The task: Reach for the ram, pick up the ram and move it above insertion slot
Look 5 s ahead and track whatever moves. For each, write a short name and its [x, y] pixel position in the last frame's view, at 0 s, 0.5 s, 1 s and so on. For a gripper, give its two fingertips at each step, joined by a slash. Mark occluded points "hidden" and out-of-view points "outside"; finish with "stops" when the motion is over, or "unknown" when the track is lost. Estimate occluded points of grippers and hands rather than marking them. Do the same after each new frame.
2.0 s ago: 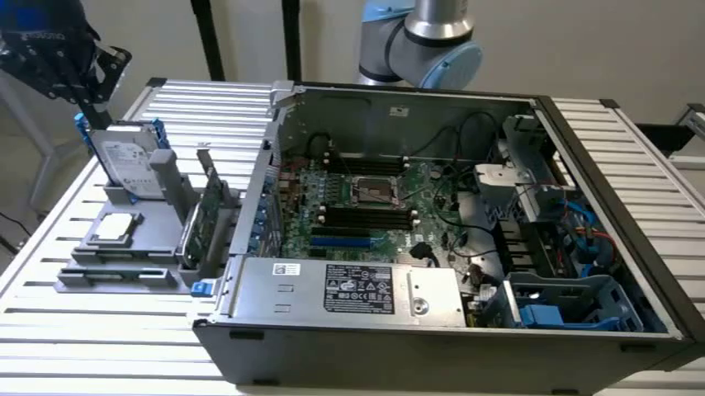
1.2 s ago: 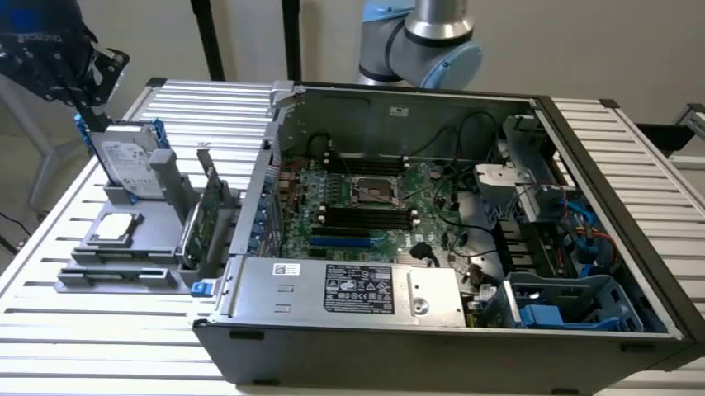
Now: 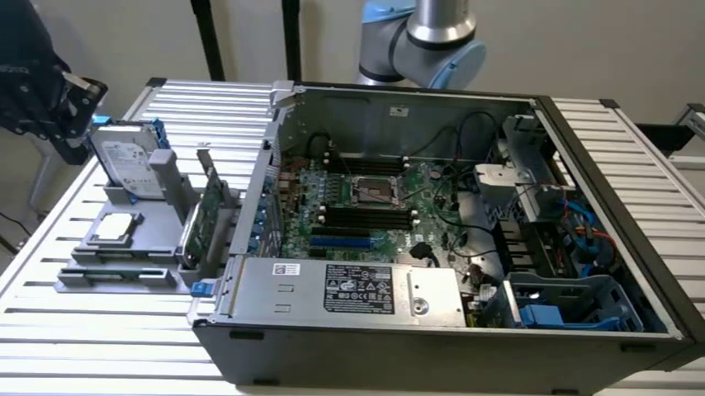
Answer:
gripper: [84, 157]/[84, 157] [76, 174]/[75, 174] [68, 190]/[67, 190] stops

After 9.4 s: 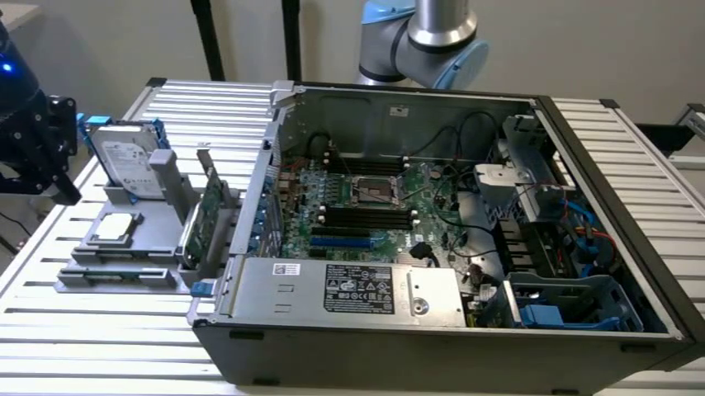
gripper: [72, 201]/[72, 202] [75, 204]/[75, 204] [78, 205]/[78, 205] [80, 202]/[77, 208] [85, 199]/[74, 218] [88, 204]/[78, 223] [91, 210]/[81, 229] [94, 215]/[85, 234] [96, 220]/[87, 239] [99, 225]/[90, 244] [102, 230]/[93, 248]

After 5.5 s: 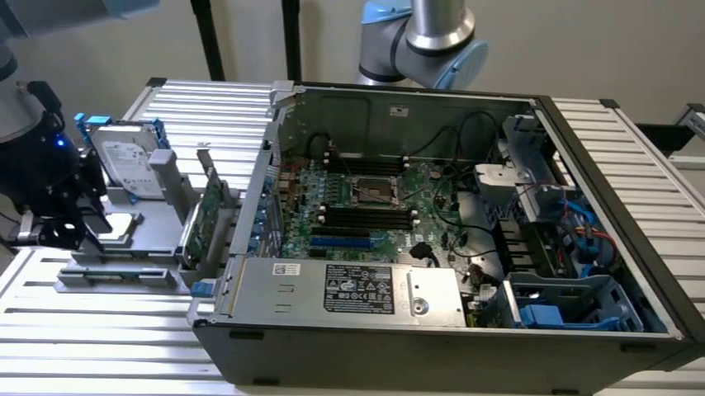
gripper: [104, 234]/[96, 253] [108, 239]/[99, 257] [110, 243]/[103, 262] [113, 247]/[106, 266] [116, 251]/[109, 270] [119, 255]/[112, 274] [121, 260]/[114, 278] [123, 264]/[116, 282] stops

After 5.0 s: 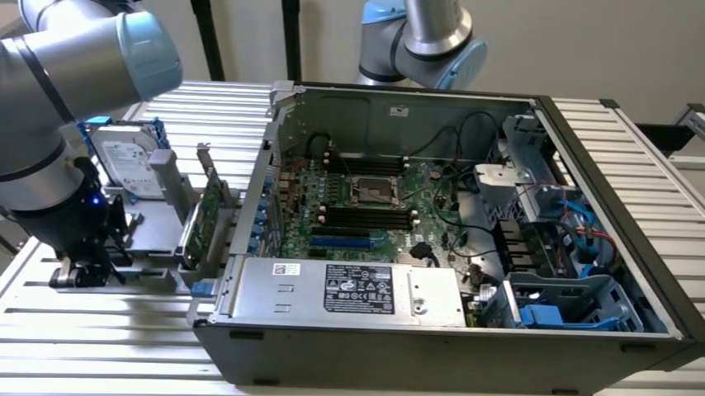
green RAM stick: [115, 276] [115, 276] [115, 276] [115, 276] [114, 275] [111, 271] [104, 264] [101, 255] [101, 245] [100, 235] [102, 224]
gripper: [124, 269]/[117, 287] [124, 273]/[119, 285] [122, 277]/[122, 280] [122, 277]/[122, 280] [122, 277]/[122, 280] [121, 275]/[120, 278] [116, 268]/[115, 271] [110, 259]/[109, 261] [105, 248]/[104, 251] [104, 237]/[103, 240] [110, 225]/[109, 228]

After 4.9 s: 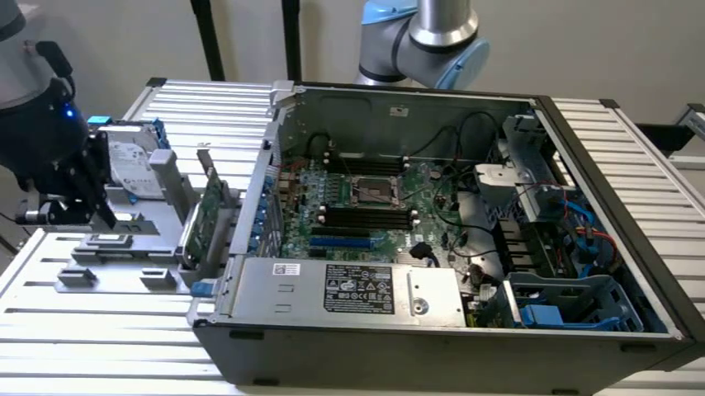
green RAM stick: [100, 227] [111, 213] [122, 199] [133, 185] [150, 177] [170, 172] [193, 171] [215, 170] [239, 169] [263, 168] [278, 167]
gripper: [108, 228]/[107, 230] [121, 215]/[120, 217] [135, 201]/[134, 204] [150, 187]/[149, 189] [168, 174]/[167, 177] [188, 169]/[187, 172] [211, 168]/[211, 171] [235, 168]/[235, 170] [258, 167]/[258, 169] [281, 166]/[281, 169] [304, 165]/[304, 167]

